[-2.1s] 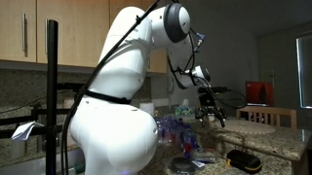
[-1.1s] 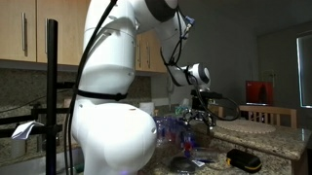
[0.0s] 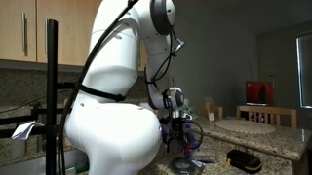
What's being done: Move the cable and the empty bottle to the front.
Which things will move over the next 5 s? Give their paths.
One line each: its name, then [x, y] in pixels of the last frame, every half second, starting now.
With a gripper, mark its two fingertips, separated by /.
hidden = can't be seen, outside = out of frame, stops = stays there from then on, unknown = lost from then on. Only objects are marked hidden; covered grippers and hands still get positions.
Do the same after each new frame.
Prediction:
empty clear plastic bottle with blue cap: [203, 155] [203, 155] [203, 155] [203, 155] [202, 153] [201, 149] [201, 143] [200, 139] [194, 139] [194, 136] [195, 133]
gripper: [185, 154]/[169, 152] [184, 161]/[171, 157] [191, 155]/[182, 149] [190, 160]/[187, 155] [190, 157]/[188, 155] [189, 151]/[188, 148] [190, 142]/[187, 140] [192, 133]/[189, 130] [187, 131]/[184, 127] [188, 127]/[185, 124] [188, 120]/[185, 118]

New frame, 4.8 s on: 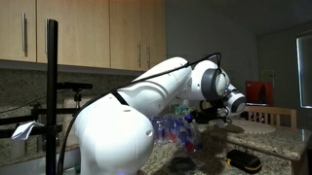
empty clear plastic bottle with blue cap: [195, 131] [196, 135] [198, 137] [199, 138] [199, 139] [198, 140] [196, 141] [196, 141] [195, 142] stops
gripper: [188, 122]/[185, 119] [190, 124]/[187, 122] [192, 127]/[189, 125] [192, 129]/[189, 127] [194, 128]/[191, 126] [192, 130]/[190, 127] [192, 130]/[189, 128] stops

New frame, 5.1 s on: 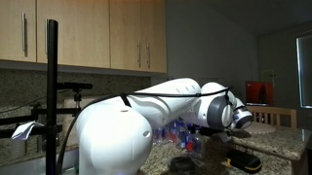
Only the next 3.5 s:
gripper: [191, 132]/[188, 129] [192, 131]/[187, 126] [193, 130]/[187, 125] [197, 122]/[189, 116] [199, 97]/[187, 97] [193, 77]/[180, 83] [187, 66]/[175, 75] [197, 60]/[185, 68]

